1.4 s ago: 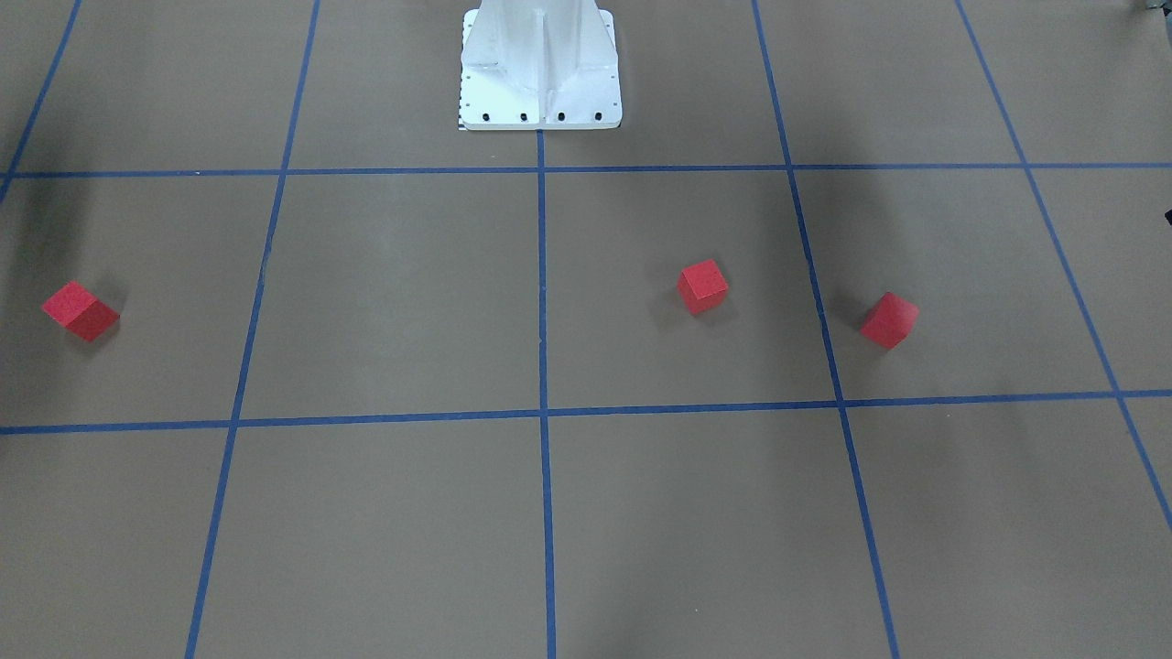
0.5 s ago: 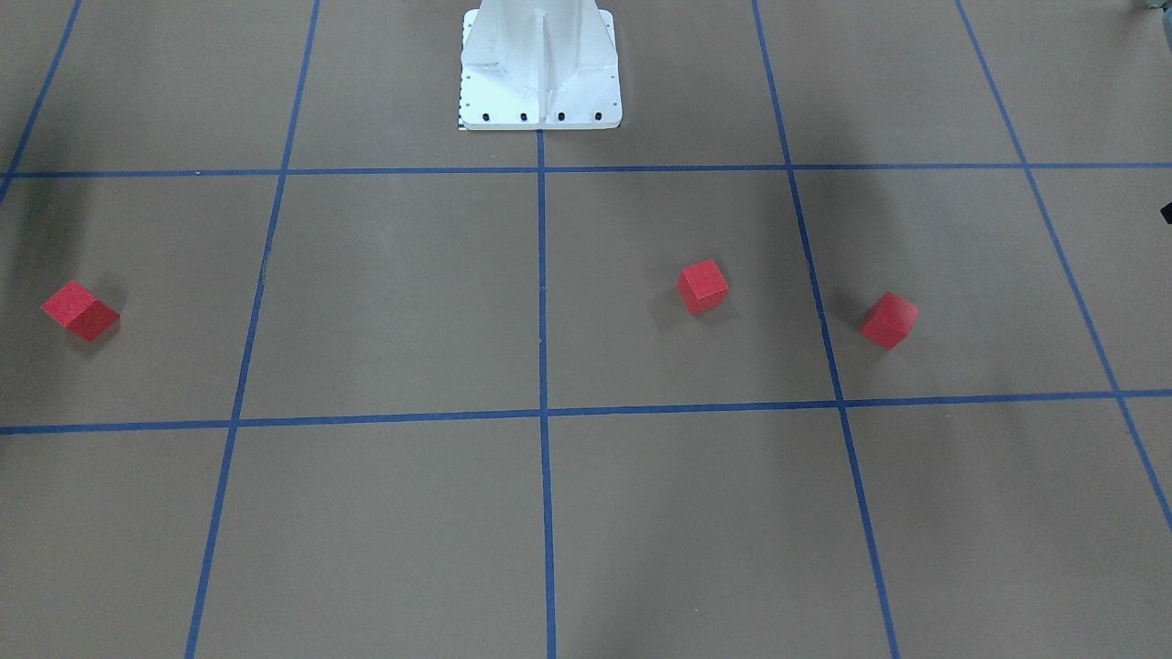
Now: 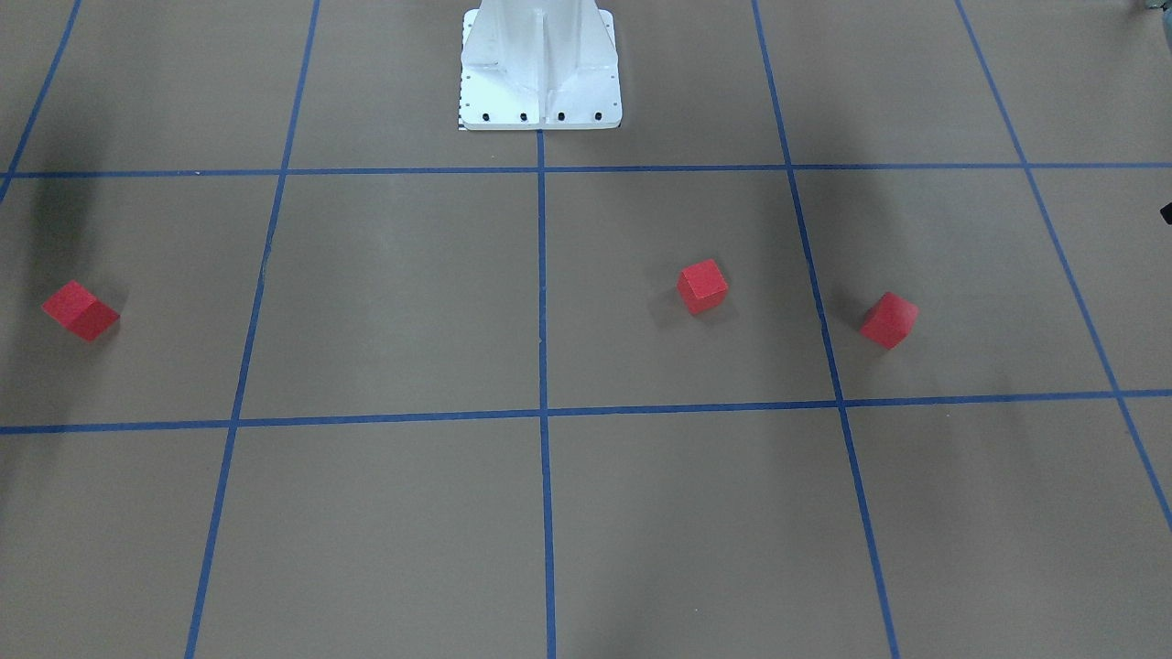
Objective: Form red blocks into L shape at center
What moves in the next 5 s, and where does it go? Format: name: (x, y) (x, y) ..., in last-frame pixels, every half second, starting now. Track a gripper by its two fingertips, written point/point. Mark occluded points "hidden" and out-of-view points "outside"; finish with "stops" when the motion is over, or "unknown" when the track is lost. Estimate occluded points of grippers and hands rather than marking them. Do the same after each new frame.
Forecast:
red block: (81, 311) (81, 311) (81, 311) (81, 311) (81, 311) (78, 310) (147, 307) (278, 303) (402, 297) (515, 288) (523, 297)
robot's left gripper: outside/(1164, 218) outside/(1164, 218) outside/(1164, 216) outside/(1164, 213) outside/(1163, 210) outside/(1161, 201) stops
robot's right gripper: outside (14, 298)/outside (59, 316)/outside (78, 317)/(25, 295) (90, 315)/(38, 290) (91, 315)/(49, 294) (116, 323)/(85, 310) (245, 320)/(210, 313) (432, 284)/(395, 279) (532, 284)/(494, 282) (552, 308)/(514, 307)

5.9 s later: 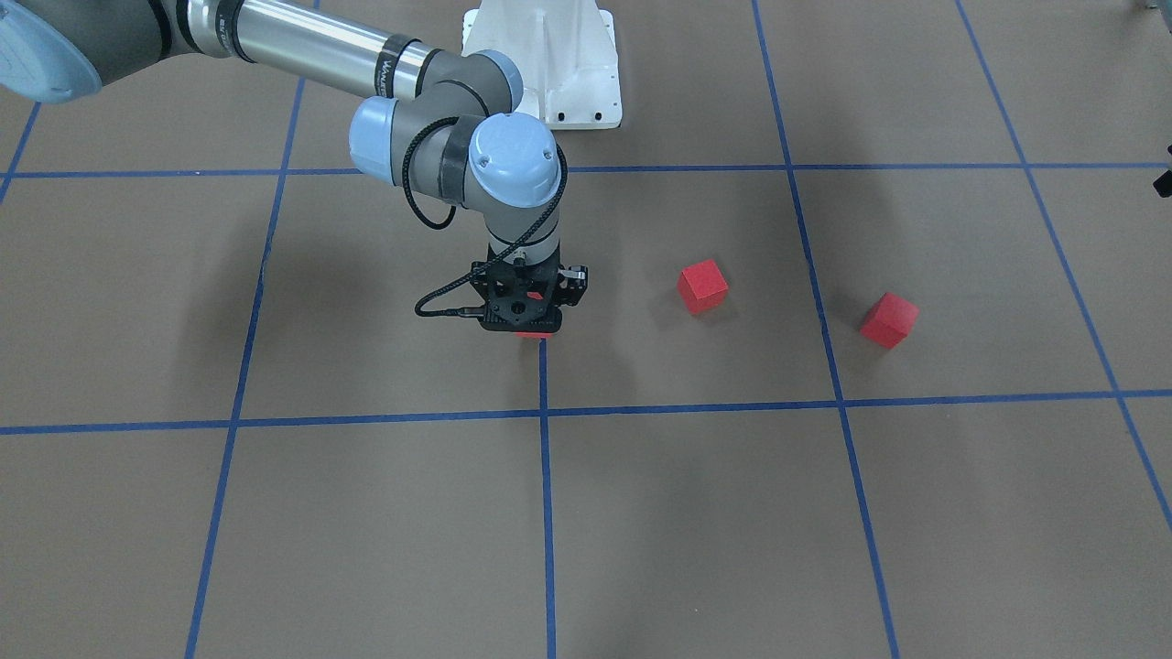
robot's left gripper: outside/(1159, 191) outside/(1159, 191) outside/(1159, 191) outside/(1158, 189) outside/(1158, 188) outside/(1158, 187) outside/(1152, 189) (1046, 214)/(985, 212) (861, 225)/(801, 226) (783, 224)/(723, 234) (750, 232)/(691, 248)
robot's right gripper: (552, 310)/(516, 309) (554, 306)/(518, 305) (555, 305)/(518, 305) (556, 305)/(520, 304) (556, 304)/(520, 305) (567, 302)/(510, 303) (571, 294)/(505, 297) (418, 270)/(348, 269) (294, 279)/(220, 277) (210, 282)/(133, 282) (202, 283)/(125, 284)

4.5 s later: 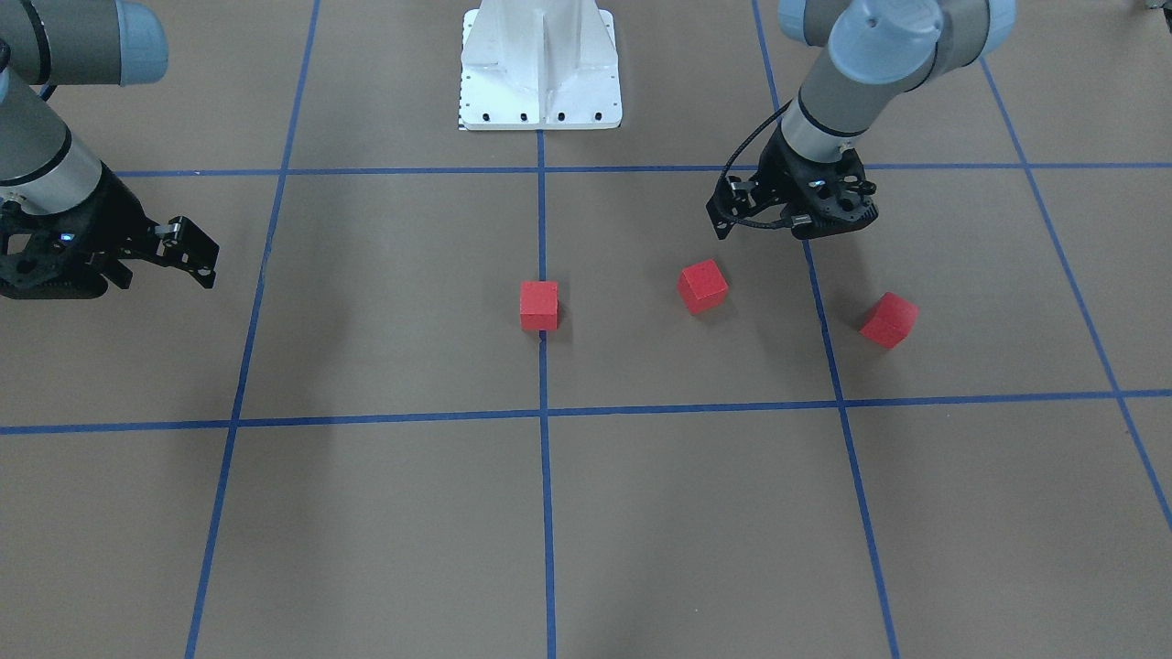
red block: (701, 287) (701, 287) (701, 287) (701, 287) (701, 287) (701, 288) (695, 293) (690, 299) (659, 315) (580, 351) (555, 346)
robot's left gripper: (782, 224)/(722, 234) (749, 232)/(690, 248) (734, 250)/(676, 265) (730, 268)/(673, 282) (731, 274)/(675, 287) (728, 279)/(676, 292) (724, 285)/(681, 296) (708, 299)/(674, 306) (646, 347)/(608, 346) (591, 369)/(553, 367) (569, 363)/(531, 360)

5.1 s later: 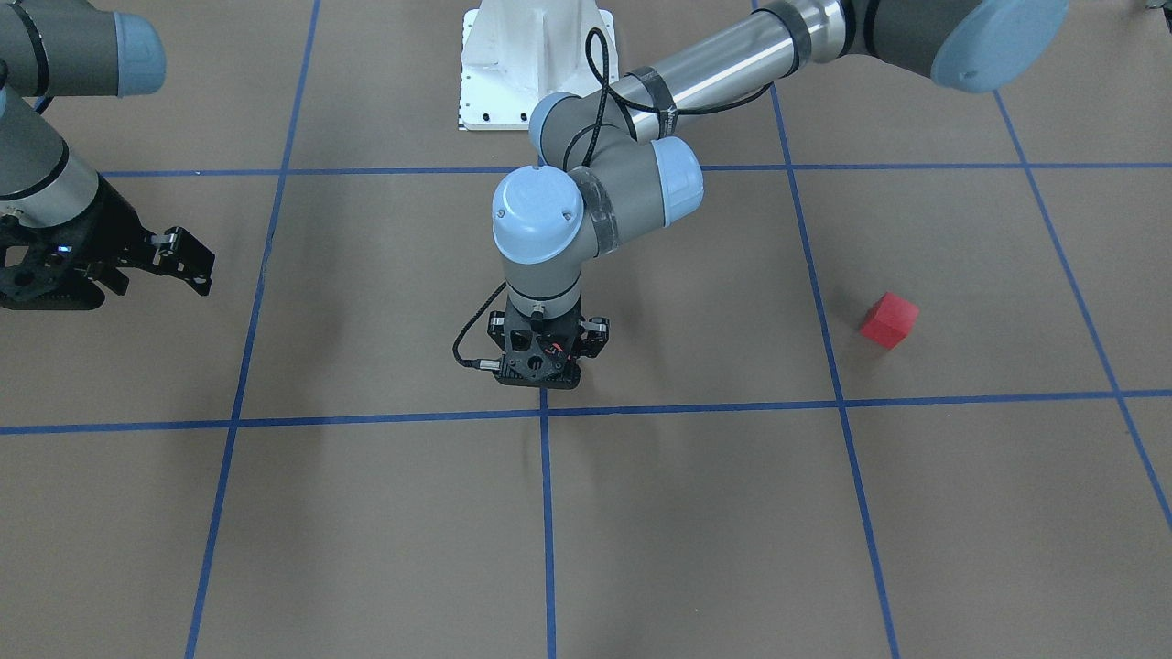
robot's left gripper: (568, 363)/(530, 359) (563, 358)/(526, 354) (559, 352)/(523, 349) (558, 351)/(522, 348) (558, 350)/(521, 347) (559, 349)/(522, 346) (560, 347)/(523, 345) (559, 346)/(522, 344) (560, 344)/(523, 344) (574, 340)/(512, 339) (571, 339)/(505, 336)

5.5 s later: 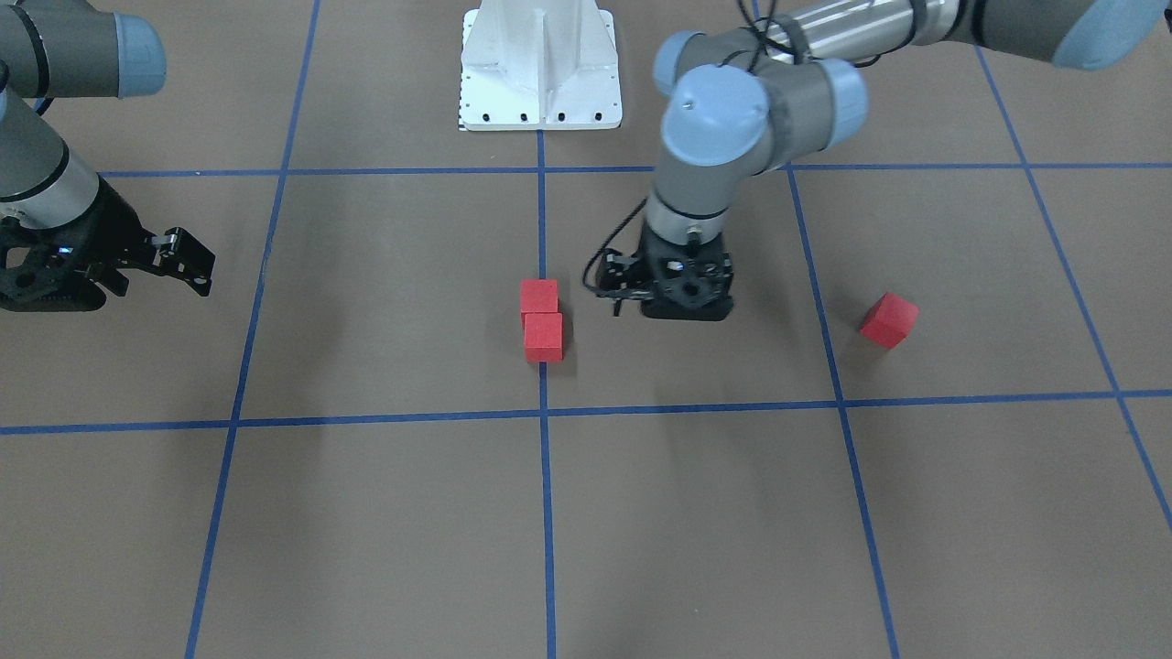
red block: (888, 320) (888, 320) (888, 320) (888, 320) (888, 320) (888, 320) (885, 307) (818, 304) (718, 316) (629, 337) (611, 340)
robot's left gripper: (687, 315)/(619, 312) (884, 304)/(821, 318) (945, 291)/(905, 328) (935, 313)/(909, 356) (925, 311)/(900, 354) (911, 310)/(891, 345) (904, 307)/(889, 332) (856, 296)/(844, 326) (729, 302)/(722, 335) (639, 331)/(633, 366) (615, 347)/(613, 382)

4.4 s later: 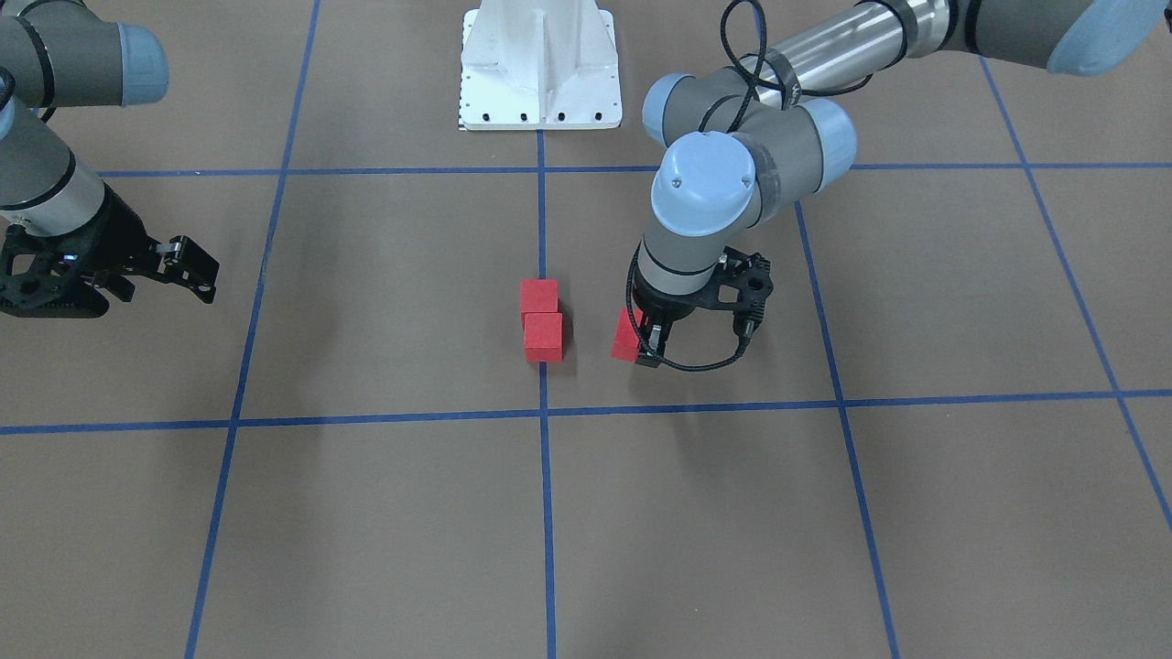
red block: (634, 337) (616, 339) (598, 342) (581, 344) (579, 339) stops
robot's left gripper: (652, 323)/(645, 358) (619, 347)/(617, 382) (601, 338)/(602, 372) (594, 329)/(594, 363) (592, 325)/(593, 359) (591, 323)/(593, 358) (590, 322)/(591, 356) (589, 312)/(591, 359) (583, 297)/(587, 357) (633, 268)/(632, 329) (831, 238)/(812, 287)
robot's right gripper: (209, 297)/(134, 296) (209, 297)/(133, 296) (208, 297)/(133, 296) (207, 298)/(132, 296) (207, 298)/(132, 297) (206, 299)/(131, 298) (206, 299)/(131, 298) (206, 299)/(131, 298) (207, 298)/(132, 297) (204, 298)/(129, 297) (165, 306)/(88, 303)

